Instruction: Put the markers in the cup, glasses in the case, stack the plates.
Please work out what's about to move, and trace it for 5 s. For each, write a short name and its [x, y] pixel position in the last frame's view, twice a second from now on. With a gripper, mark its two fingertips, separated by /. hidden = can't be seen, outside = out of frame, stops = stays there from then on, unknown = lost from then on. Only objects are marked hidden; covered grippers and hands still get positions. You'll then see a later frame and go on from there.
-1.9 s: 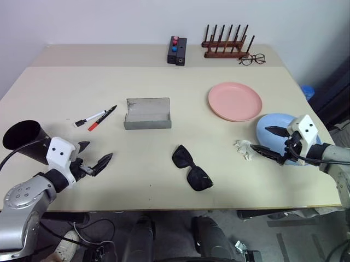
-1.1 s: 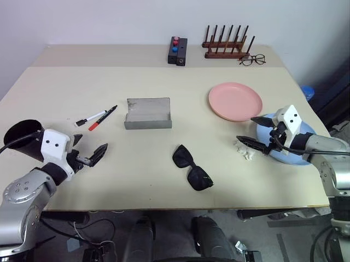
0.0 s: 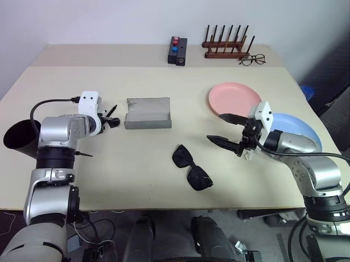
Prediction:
black marker with red cap: [106, 118] [114, 120] [116, 121] [114, 119] [79, 78] hidden hidden [6, 117] [9, 118] hidden hidden
left gripper: [98, 116]/[119, 121] [101, 117]/[120, 121] [105, 120]/[125, 123] [109, 121]/[117, 123] [79, 86]/[83, 86] [23, 81]/[26, 80] [0, 105]/[2, 104] [2, 113]/[6, 112] [6, 117]/[11, 115] [4, 116]/[18, 110] [1, 114]/[29, 101]
right gripper: [218, 115]/[207, 136] [211, 128]/[201, 151] [207, 132]/[199, 154] [205, 132]/[197, 154] [203, 130]/[195, 152] [190, 123]/[181, 146] [175, 119]/[168, 142] [174, 119]/[166, 143] stops

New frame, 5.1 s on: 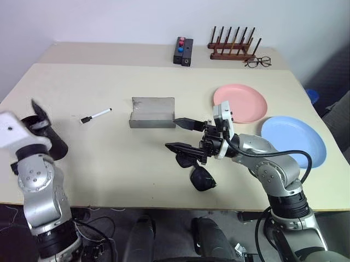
white marker with black cap: [92, 117] [92, 117] [92, 117] [93, 106] [78, 62] hidden hidden hidden hidden hidden hidden
left gripper: [0, 114]/[32, 99] [72, 102]/[97, 103] [83, 112]/[106, 115] [89, 105]/[94, 106] [60, 69]/[64, 68] [0, 93]/[2, 90] [0, 106]/[11, 98] [0, 118]/[17, 105] [33, 80]/[73, 80] [124, 104]/[143, 116] [133, 118]/[144, 126]
right gripper: [172, 121]/[165, 145] [170, 121]/[162, 145] [172, 118]/[163, 141] [172, 118]/[164, 142] [172, 118]/[163, 143] [171, 118]/[163, 142] [169, 117]/[161, 141] [167, 116]/[160, 140] [167, 117]/[160, 141] [180, 120]/[174, 145] [196, 123]/[189, 147]

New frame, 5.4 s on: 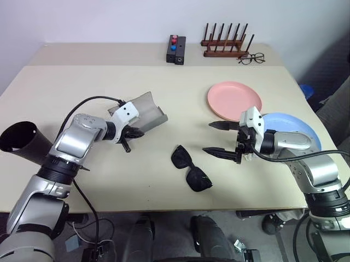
grey glasses case: [138, 116] [139, 146] [139, 153] [138, 154] [137, 154] [137, 154] [137, 154] [137, 154] [134, 156] stops
black sunglasses: [192, 168] [192, 168] [192, 168] [192, 168] [192, 168] [193, 167] [195, 160] [162, 139] [125, 150] [132, 158] [135, 159]
left gripper: [141, 130]/[144, 134] [131, 159]/[135, 165] [129, 167]/[132, 174] [131, 154]/[133, 172] [127, 152]/[132, 173] [129, 158]/[137, 180] [124, 154]/[132, 174] [98, 154]/[112, 170] [90, 169]/[106, 183] [91, 166]/[107, 180] [96, 152]/[110, 163]
right gripper: [208, 124]/[202, 148] [208, 126]/[202, 151] [205, 138]/[200, 161] [205, 145]/[198, 165] [199, 152]/[188, 168] [197, 156]/[189, 167] [192, 156]/[190, 160] [161, 135]/[160, 140] [126, 146]/[125, 152] [134, 151]/[132, 160] [137, 133]/[136, 154]

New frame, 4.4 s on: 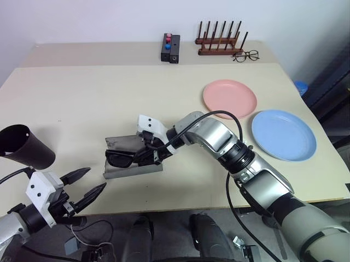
grey glasses case: [134, 156] [134, 156] [134, 156] [136, 161] [137, 169] [137, 170] [136, 168] [136, 168] [136, 168] [136, 169] [137, 174]
black sunglasses: [132, 158] [135, 159] [135, 159] [136, 161] [136, 168] [137, 171] [137, 170] [134, 167] [132, 164] [133, 164] [135, 171]
left gripper: [91, 168]/[107, 183] [91, 159]/[107, 171] [115, 125]/[121, 129] [131, 134]/[134, 136] [135, 153]/[137, 155] [139, 160]/[141, 162] [138, 159]/[140, 161] [133, 166]/[135, 168] [128, 145]/[130, 148] [125, 138]/[127, 141] [128, 154]/[130, 157]
right gripper: [135, 156]/[132, 161] [133, 134]/[132, 154] [154, 131]/[152, 154] [167, 130]/[164, 153] [169, 131]/[166, 153] [169, 132]/[166, 154] [170, 135]/[168, 157] [171, 138]/[168, 160] [171, 139]/[168, 161] stops

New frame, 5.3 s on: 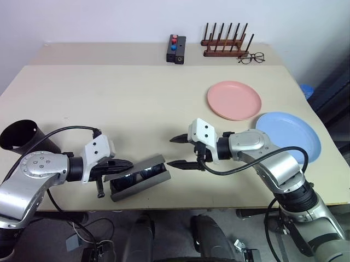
grey glasses case: [138, 178] [141, 182] [141, 181] [139, 177] [139, 176] [139, 170] [139, 160] [139, 156] [141, 157] [147, 160] [148, 160]
black sunglasses: [138, 177] [141, 183] [140, 183] [140, 180] [140, 180] [140, 173] [140, 162] [139, 157] [141, 158] [147, 162] [148, 163]
left gripper: [131, 163]/[133, 166] [137, 168]/[139, 171] [133, 164]/[135, 167] [100, 156]/[102, 158] [93, 186]/[95, 188] [103, 189]/[105, 191] [114, 174]/[116, 175] [117, 153]/[119, 155] [113, 137]/[115, 140] [119, 150]/[121, 152] [123, 145]/[125, 147]
right gripper: [170, 141]/[166, 163] [169, 141]/[166, 164] [169, 141]/[166, 164] [168, 145]/[166, 168] [164, 159]/[167, 184] [164, 163]/[168, 189] [165, 162]/[168, 187] [166, 161]/[169, 186] [165, 159]/[167, 184] stops

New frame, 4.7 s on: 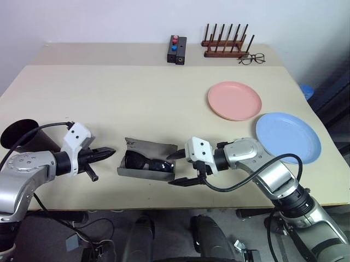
grey glasses case: [148, 160] [148, 160] [148, 160] [148, 160] [148, 160] [149, 161] [149, 162] [149, 165] [149, 169] stops
left gripper: [114, 149]/[116, 151] [130, 142]/[132, 145] [130, 152]/[132, 154] [127, 141]/[129, 144] [122, 141]/[124, 143] [122, 152]/[124, 155] [122, 130]/[124, 133] [129, 132]/[131, 134] [136, 155]/[138, 158] [137, 162]/[139, 164] [141, 159]/[144, 161]
right gripper: [166, 158]/[167, 183] [165, 158]/[167, 182] [165, 157]/[167, 182] [164, 157]/[165, 181] [163, 155]/[164, 180] [161, 154]/[161, 178] [160, 153]/[159, 177] [161, 153]/[159, 177] [161, 153]/[160, 176] [167, 149]/[166, 171] [198, 130]/[196, 144]

